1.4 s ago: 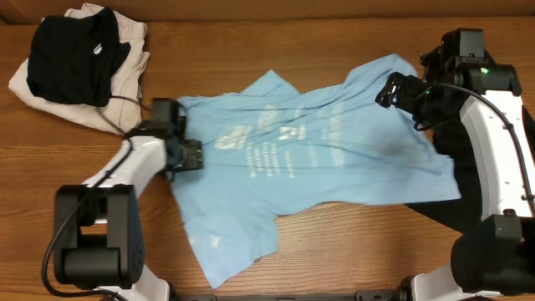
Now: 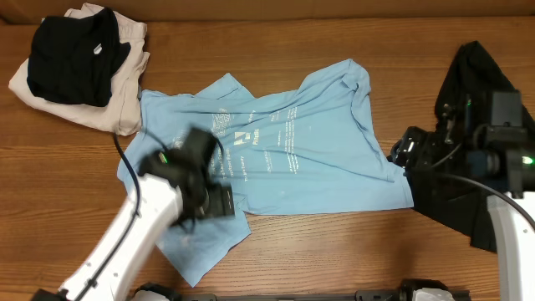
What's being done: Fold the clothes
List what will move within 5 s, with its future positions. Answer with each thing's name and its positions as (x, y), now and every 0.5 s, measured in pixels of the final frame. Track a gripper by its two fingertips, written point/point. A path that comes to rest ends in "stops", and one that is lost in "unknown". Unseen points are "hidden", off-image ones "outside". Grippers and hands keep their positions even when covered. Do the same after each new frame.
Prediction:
light blue printed T-shirt: (252, 159) (255, 155) (257, 151) (259, 147) (262, 143) (262, 143) (260, 138) (257, 133) (260, 114) (266, 65) (254, 25)
robot's left gripper: (189, 223)/(227, 215) (199, 266)/(227, 251) (213, 256)/(214, 256) (200, 212)/(200, 212) (155, 191)/(155, 191) (149, 187)/(149, 187) (94, 103)/(95, 103) outside outside outside outside
robot's right gripper: (392, 151)/(434, 171) (381, 161)/(418, 179) (379, 173)/(408, 188) (375, 194)/(398, 211) (376, 197)/(397, 214) (392, 205)/(392, 205) (430, 101)/(430, 101) outside outside outside outside

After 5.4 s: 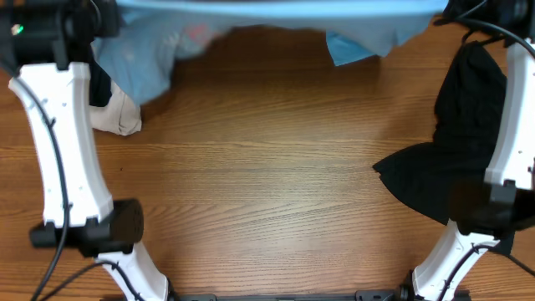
light blue printed T-shirt: (251, 32) (256, 68) (262, 103) (265, 134) (260, 144) (257, 150) stops
robot's left gripper: (92, 18)/(92, 18) (116, 72)/(117, 72) (128, 127)/(128, 127) (123, 209)/(123, 209) (138, 188)/(138, 188) (152, 180)/(152, 180) (151, 154)/(151, 154) (149, 136)/(149, 136) (154, 80)/(168, 79) (169, 90)/(187, 88) (168, 92)/(189, 90)
robot's right gripper: (449, 13)/(449, 13) (438, 63)/(439, 63) (442, 109)/(442, 109) (438, 167)/(438, 167) (420, 161)/(420, 161) (386, 163)/(387, 163) (383, 151)/(387, 153) (380, 144)/(387, 148) (373, 81)/(396, 86) (364, 93)/(385, 93) (360, 102)/(378, 103)

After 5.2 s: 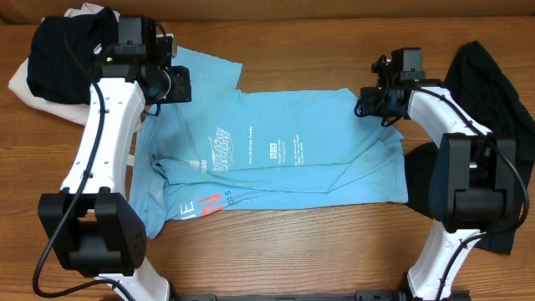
robot's left gripper: (168, 91)/(190, 89) (166, 91)/(191, 89) (166, 91)/(192, 88) (165, 91)/(192, 89) (165, 92)/(192, 89) (165, 92)/(193, 89) (165, 92)/(193, 89) (165, 92)/(193, 89) (165, 92)/(193, 89) (166, 87)/(191, 84) (175, 81)/(196, 79)
robot's right gripper: (359, 104)/(376, 105) (360, 104)/(373, 104) (360, 107)/(370, 107) (364, 113)/(364, 113) (308, 160)/(312, 159) (319, 135)/(338, 134) (329, 146)/(345, 147) (329, 138)/(337, 139) (334, 130)/(334, 130) (384, 80)/(384, 80) (405, 67)/(405, 67)

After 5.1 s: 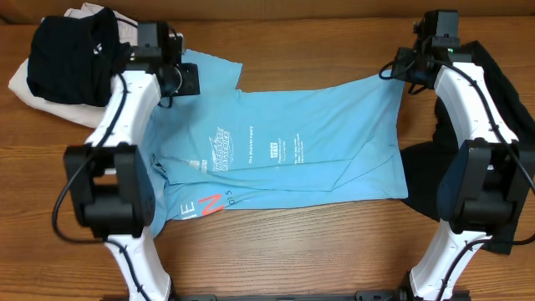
light blue printed T-shirt: (264, 145) (264, 145) (264, 145) (266, 144) (267, 143) (267, 145) (267, 152) (266, 162) (264, 172) (263, 178) (263, 178)
robot's left gripper: (178, 85)/(198, 83) (176, 78)/(199, 75) (175, 65)/(196, 63) (182, 69)/(189, 68) (177, 68)/(178, 68) (161, 67)/(161, 67) (158, 86)/(158, 86) (153, 147)/(153, 147) (143, 187)/(180, 182) (144, 176)/(183, 170) (143, 174)/(183, 169)
robot's right gripper: (405, 70)/(405, 70) (404, 75)/(404, 75) (405, 71)/(405, 71) (405, 70)/(405, 70) (402, 77)/(402, 77) (404, 80)/(404, 80) (416, 104)/(417, 104) (398, 156)/(398, 156) (387, 169)/(407, 177) (390, 154)/(409, 162) (395, 169)/(397, 170)

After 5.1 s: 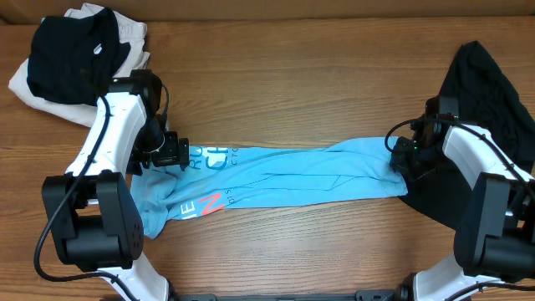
light blue printed T-shirt: (263, 178) (272, 173) (275, 170) (260, 171) (256, 173) (256, 173) (256, 173) (253, 174) (238, 176) (225, 165) (256, 172)
robot's left gripper: (143, 174)/(183, 169) (143, 167)/(183, 160) (122, 135)/(162, 121) (125, 136)/(165, 123) (126, 141)/(166, 127) (164, 173)/(201, 164) (167, 179)/(205, 177) (189, 179)/(199, 179) (166, 172)/(167, 172) (189, 143)/(190, 143) (267, 143)/(286, 151)
robot's right gripper: (396, 168)/(396, 168) (420, 137)/(420, 137) (414, 127)/(414, 127) (323, 151)/(323, 151) (258, 175)/(293, 166) (334, 124)/(371, 133) (337, 125)/(374, 133) (337, 125)/(374, 133) (337, 125)/(374, 133) (338, 128)/(375, 136) (382, 98)/(420, 113)

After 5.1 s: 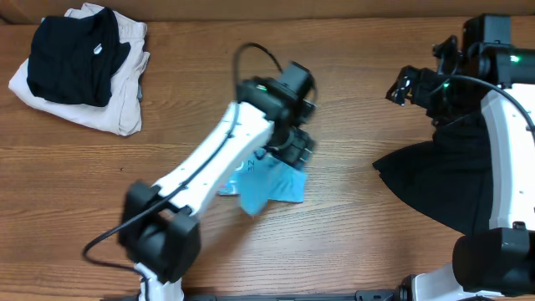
light blue printed T-shirt: (262, 174) (261, 172) (259, 171) (260, 169) (271, 166) (282, 163) (282, 163) (279, 162) (259, 155) (247, 152) (246, 151)
robot's left gripper: (271, 145)/(306, 162) (246, 105)/(286, 112) (162, 76)/(206, 69) (154, 79)/(198, 71) (153, 81)/(197, 73) (153, 82)/(197, 74) (215, 125)/(256, 131) (236, 171)/(271, 181) (185, 152)/(222, 156) (238, 119)/(271, 138) (247, 150)/(275, 174)
robot's right gripper: (388, 97)/(426, 112) (381, 98)/(419, 112) (281, 130)/(313, 126) (267, 160)/(292, 154) (312, 162)/(337, 158) (306, 156)/(336, 154) (366, 96)/(400, 107) (374, 94)/(408, 107) stops

